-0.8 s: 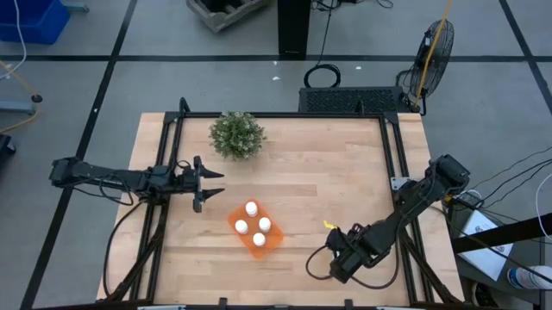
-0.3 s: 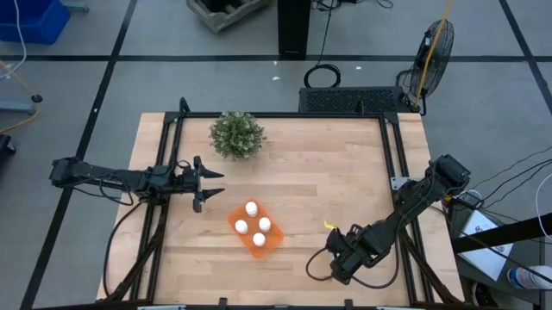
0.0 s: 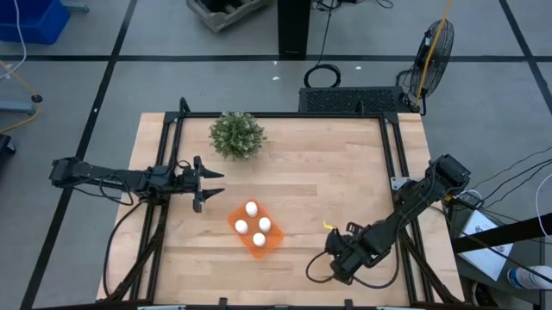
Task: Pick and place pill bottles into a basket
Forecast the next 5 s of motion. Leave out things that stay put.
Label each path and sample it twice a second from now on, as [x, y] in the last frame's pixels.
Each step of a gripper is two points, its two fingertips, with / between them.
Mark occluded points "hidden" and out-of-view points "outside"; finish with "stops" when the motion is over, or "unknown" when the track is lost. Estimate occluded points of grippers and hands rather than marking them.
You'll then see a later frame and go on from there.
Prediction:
orange basket: [255, 229] [255, 229] [255, 229] [255, 229] [255, 229] [258, 229] [260, 229] [262, 228] [265, 226] [273, 225] [273, 225]
white pill bottle: hidden [306, 236] [299, 237] [288, 238] [276, 239] [280, 235] [282, 235] [283, 235] [283, 236] [287, 234] [287, 234]
white pill bottle: [251, 209] [251, 209] [251, 209] [251, 209] [251, 209] [254, 210] [256, 211] [258, 211] [263, 208] [274, 206] [274, 206]
white pill bottle: [241, 227] [241, 227] [241, 227] [241, 227] [241, 227] [245, 229] [247, 229] [249, 228] [253, 224] [260, 220] [260, 220]
white pill bottle: [265, 225] [265, 225] [265, 225] [265, 225] [265, 225] [267, 224] [269, 223] [271, 223] [273, 221] [278, 218] [278, 218]
white pill bottle: [259, 239] [259, 239] [259, 239] [259, 239] [259, 239] [263, 240] [266, 240] [267, 240] [267, 238] [272, 236] [272, 236]
robot's right gripper: [339, 260]/[341, 253] [320, 246]/[321, 238] [305, 232]/[305, 224] [290, 227]/[289, 218] [280, 240]/[278, 232] [283, 239]/[281, 231] [286, 237]/[283, 229] [289, 237]/[286, 229] [287, 239]/[284, 230] [285, 242]/[281, 222] [303, 233]/[298, 208]

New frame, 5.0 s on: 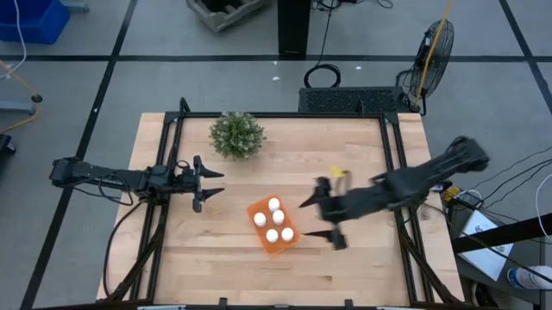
robot's right gripper: [303, 233]/[298, 208] [360, 193]/[359, 169] [366, 201]/[360, 180] [365, 227]/[354, 207] [349, 205]/[345, 185] [340, 189]/[339, 171] [345, 183]/[343, 164] [346, 176]/[347, 158] stops

